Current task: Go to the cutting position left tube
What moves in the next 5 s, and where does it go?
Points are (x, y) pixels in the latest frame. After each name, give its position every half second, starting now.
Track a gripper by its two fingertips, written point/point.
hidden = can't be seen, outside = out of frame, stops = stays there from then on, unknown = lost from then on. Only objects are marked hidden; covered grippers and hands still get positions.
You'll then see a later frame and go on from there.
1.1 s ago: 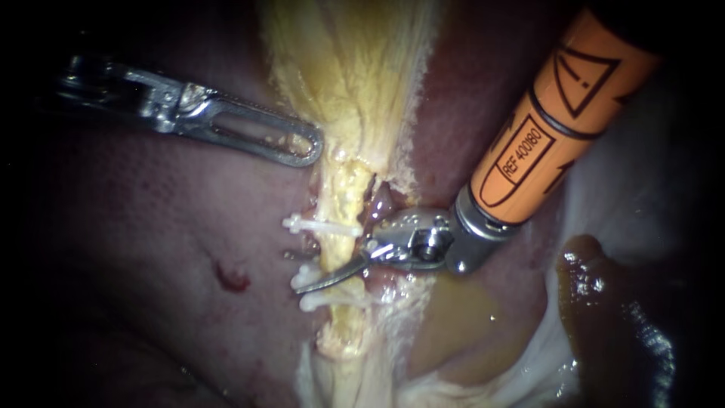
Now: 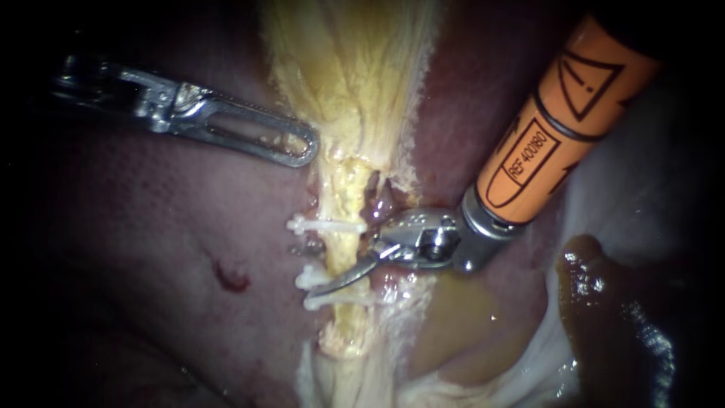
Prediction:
left gripper: (317, 147)/(314, 152) (314, 147)/(311, 152) (312, 148)/(309, 152) (309, 148)/(305, 153) (306, 148)/(302, 153) (306, 148)/(302, 153) (305, 148)/(302, 153) (305, 148)/(301, 153) (304, 150)/(300, 154) stops
right gripper: (291, 248)/(308, 294) (331, 241)/(340, 283) (360, 233)/(370, 280) (388, 220)/(407, 273) (420, 215)/(434, 277) (436, 200)/(450, 264) (434, 200)/(449, 264) (427, 202)/(442, 266) (418, 210)/(433, 273) (387, 228)/(399, 291) (361, 235)/(370, 295)

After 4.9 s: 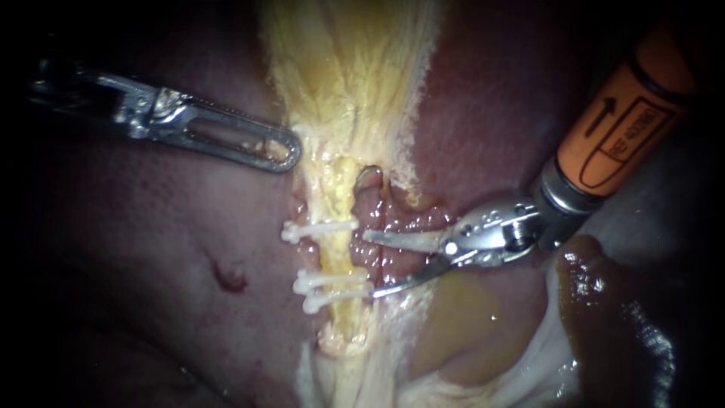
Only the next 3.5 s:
right gripper: (362, 236)/(372, 296) (355, 233)/(362, 291) (347, 240)/(349, 298) (332, 244)/(331, 301) (306, 243)/(308, 299) (280, 243)/(284, 298) (262, 247)/(270, 303) (258, 259)/(270, 320)

